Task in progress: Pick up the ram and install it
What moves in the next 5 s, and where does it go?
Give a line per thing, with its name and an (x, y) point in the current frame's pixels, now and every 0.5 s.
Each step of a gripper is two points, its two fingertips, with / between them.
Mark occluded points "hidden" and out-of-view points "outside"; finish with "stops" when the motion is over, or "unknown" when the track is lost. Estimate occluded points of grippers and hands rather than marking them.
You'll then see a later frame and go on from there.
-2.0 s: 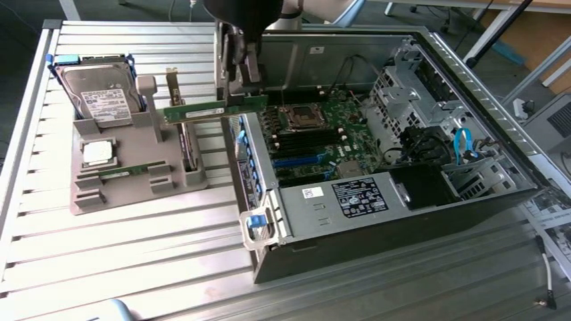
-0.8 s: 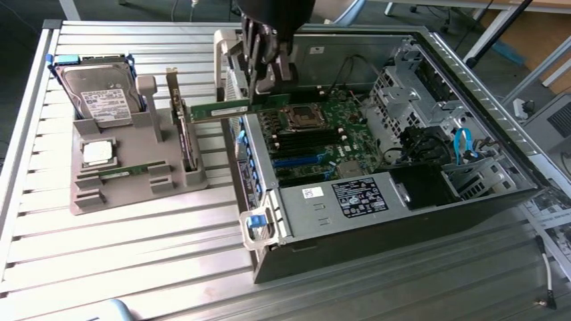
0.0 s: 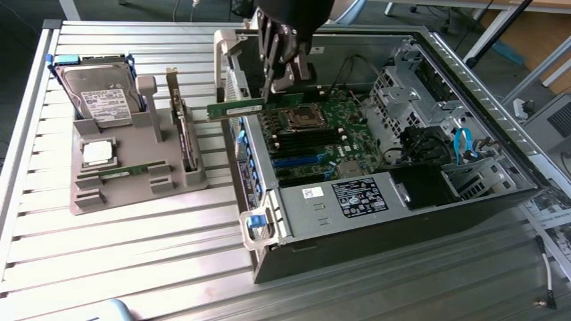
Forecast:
green RAM stick: (257, 106) (274, 104) (286, 103) (297, 102) (306, 101) (315, 100) (324, 100) (329, 99) stops
black robot gripper: (265, 103)/(265, 100) (281, 102)/(281, 98) (294, 100)/(294, 97) (305, 99)/(304, 95) (314, 99)/(313, 95) (323, 99)/(322, 95) (332, 98)/(331, 95) (337, 98)/(336, 95) stops

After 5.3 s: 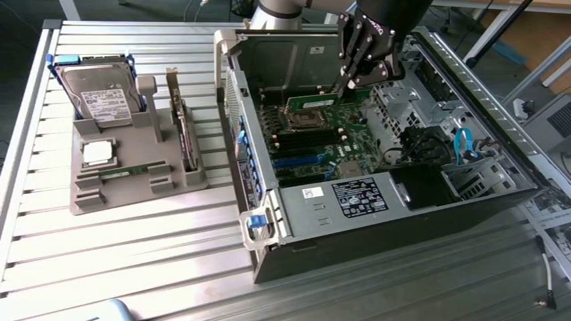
green RAM stick: (330, 99) (330, 99) (330, 98) (329, 96) (327, 92) stops
black robot gripper: (339, 98)/(338, 95) (339, 98)/(338, 94) (339, 97)/(338, 94) (338, 95)/(337, 91) (335, 90)/(335, 86) stops

